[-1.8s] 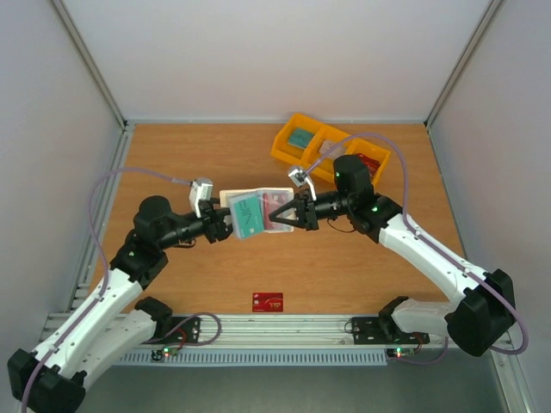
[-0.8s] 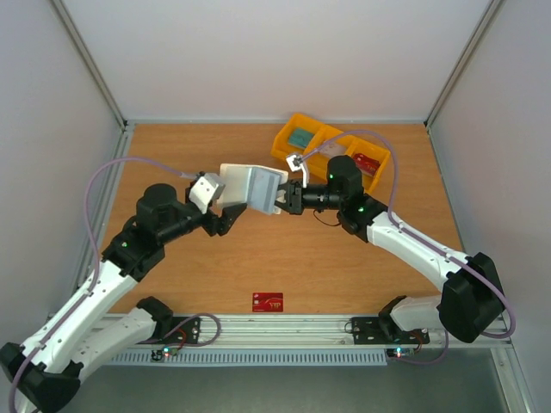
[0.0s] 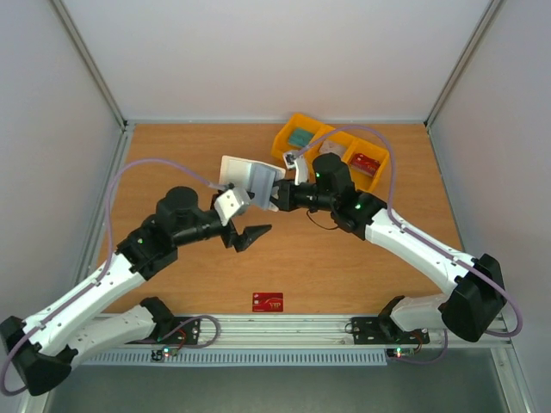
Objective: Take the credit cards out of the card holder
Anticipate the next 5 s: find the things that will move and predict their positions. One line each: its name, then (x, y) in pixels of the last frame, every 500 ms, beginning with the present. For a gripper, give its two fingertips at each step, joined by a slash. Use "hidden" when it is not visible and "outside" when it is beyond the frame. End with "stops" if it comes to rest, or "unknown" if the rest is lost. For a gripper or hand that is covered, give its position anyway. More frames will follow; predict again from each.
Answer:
cream card holder with clear sleeves: (252, 182) (246, 181) (247, 182) (250, 178) (248, 181) (250, 180) (249, 186) (249, 193) (252, 199) (253, 204) (254, 186)
robot's left gripper: (253, 193)/(269, 224) (259, 196)/(267, 220) (258, 208)/(258, 208) (245, 199)/(245, 199) (233, 188)/(241, 198) (234, 182)/(243, 197) (250, 179)/(256, 186) (246, 188)/(253, 198) (245, 191)/(254, 207) (247, 204)/(250, 222) (241, 181)/(251, 195)
robot's right gripper: (259, 192)/(260, 191) (255, 191)/(256, 190) (255, 194)/(256, 193) (258, 189)/(259, 188) (256, 192)/(256, 191) (258, 190)/(258, 189) (256, 193)/(257, 191) (258, 203)/(258, 201) (262, 210)/(261, 208) (265, 214)/(265, 212) (265, 197)/(265, 195)

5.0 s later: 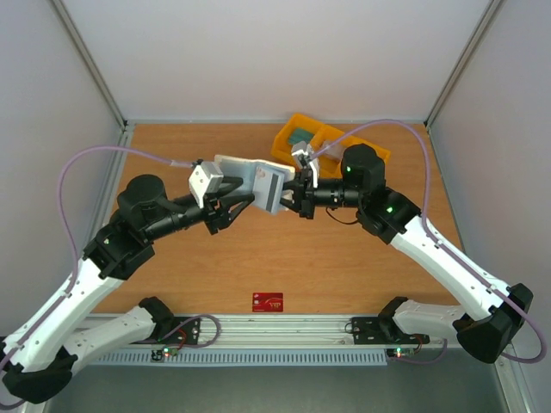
cream card holder with clear sleeves: (254, 184) (248, 178) (244, 175) (244, 175) (245, 176) (246, 174) (246, 172) (246, 174) (247, 177) (250, 185) (258, 204)
white floral card: hidden hidden hidden hidden hidden hidden hidden hidden hidden (236, 185) (241, 206)
robot's left gripper: (240, 178)/(251, 194) (237, 169)/(256, 193) (236, 166)/(257, 192) (237, 168)/(258, 192) (236, 173)/(250, 186) (235, 171)/(258, 195) (235, 170)/(261, 196) (237, 174)/(255, 192) (236, 182)/(244, 191) (236, 190)/(236, 190) (244, 208)/(247, 217)
robot's right gripper: (264, 194)/(265, 192) (255, 186)/(256, 185) (251, 188)/(252, 187) (251, 186)/(252, 185) (253, 187)/(254, 185) (253, 183)/(255, 182) (254, 183)/(255, 182) (254, 183)/(255, 182) (254, 185)/(255, 184) (261, 192)/(262, 191) (274, 215)/(273, 213)

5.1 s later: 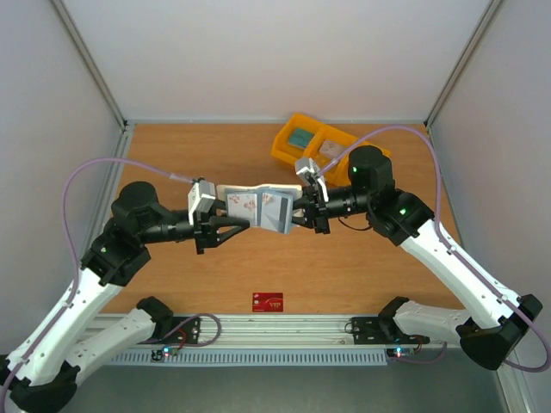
cream card holder with clear sleeves: (259, 207) (260, 212) (263, 214) (267, 224) (266, 221) (266, 214) (262, 212) (254, 207) (255, 209) stops
white floral card: (242, 209) (249, 219) (249, 216) (252, 231) (256, 228) (251, 218) (249, 214) (245, 213) (247, 216) stops
robot's left gripper: (245, 210)/(247, 221) (244, 219)/(244, 219) (242, 209)/(242, 209) (223, 187)/(241, 207) (237, 213)/(244, 248) (242, 212)/(245, 243) (245, 210)/(245, 210) (242, 210)/(242, 211) (243, 213)/(243, 214) stops
robot's right gripper: (274, 217)/(274, 214) (276, 219)/(276, 216) (279, 221)/(278, 219) (283, 230)/(283, 228) (281, 222)/(281, 220) (281, 218)/(281, 216) (279, 218)/(279, 216) (333, 171)/(341, 163) (264, 208)/(263, 202) (261, 217)/(260, 213) (260, 216)/(260, 216)

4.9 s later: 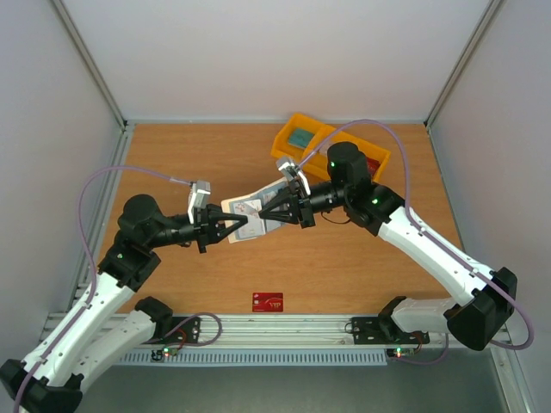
white floral card: (249, 219) (257, 215) (258, 219) (259, 219) (259, 221) (259, 222) (258, 220) (259, 220) (259, 219) (263, 217) (284, 200)
robot's right gripper: (260, 216)/(260, 216) (270, 211)/(270, 211) (276, 211)/(276, 208) (273, 206)/(272, 201) (273, 212)/(270, 202) (273, 212)/(272, 208) (279, 220)/(277, 215) (275, 215)/(273, 206) (272, 211)/(271, 208) (266, 213)/(266, 213) (287, 203)/(287, 203)

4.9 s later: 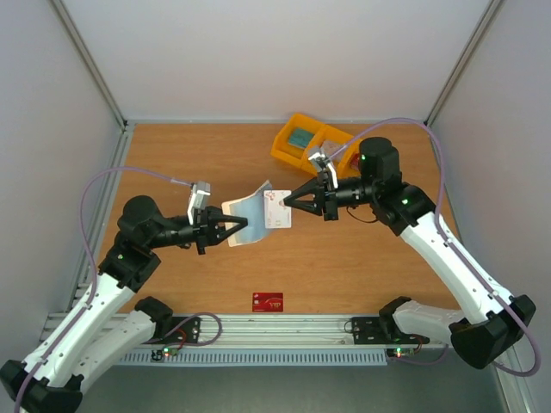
cream card holder with clear sleeves: (250, 216) (235, 217) (215, 223) (208, 221) (207, 220) (206, 219) (211, 218) (233, 216) (246, 229) (241, 205) (240, 205)
white floral card: (277, 209) (312, 161) (329, 150) (330, 149) hidden hidden (330, 151) hidden (328, 154) (331, 151) (331, 151)
robot's left gripper: (245, 218)/(245, 218) (233, 214)/(233, 214) (211, 222)/(211, 222) (205, 220)/(205, 220) (204, 219)/(204, 219) (204, 219)/(204, 219) (205, 219)/(205, 219) (222, 227)/(222, 227) (225, 224)/(225, 224) (225, 211)/(225, 212) (226, 212)/(226, 213)
robot's right gripper: (284, 203)/(284, 203) (324, 155)/(324, 155) (347, 141)/(347, 141) (342, 143)/(342, 143) (340, 144)/(340, 144) (334, 133)/(337, 151) (329, 111)/(338, 132) (259, 178)/(262, 149) (298, 233)/(285, 196) (298, 225)/(294, 185) (287, 205)/(284, 189)

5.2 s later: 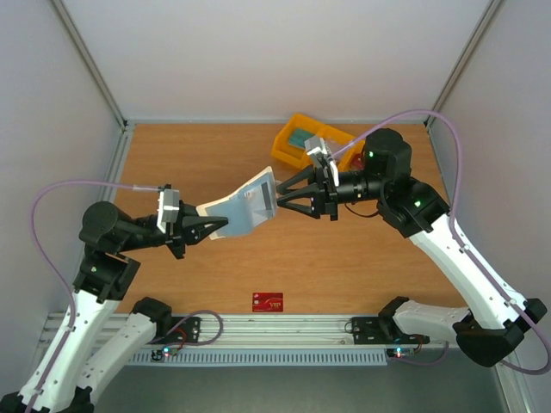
cream card holder with clear sleeves: (240, 206) (240, 208) (241, 210) (241, 210) (240, 210) (239, 205) (237, 203) (233, 201) (236, 201) (239, 209) (245, 226)
robot's left gripper: (226, 214)/(226, 215) (226, 217)/(226, 217) (228, 218)/(228, 219) (228, 218)/(228, 219) (228, 217)/(228, 217) (228, 210)/(228, 211) (227, 208)/(227, 209) (228, 206)/(228, 206) (227, 207)/(227, 207) (228, 218)/(228, 218) (229, 235)/(229, 235)
robot's right gripper: (278, 206)/(276, 191) (270, 214)/(266, 200) (278, 217)/(275, 196) (276, 221)/(272, 192) (275, 224)/(269, 203) (268, 224)/(265, 211) (258, 231)/(255, 220) (262, 198)/(265, 188) (253, 204)/(258, 188) (273, 237)/(270, 204) (281, 225)/(282, 183)

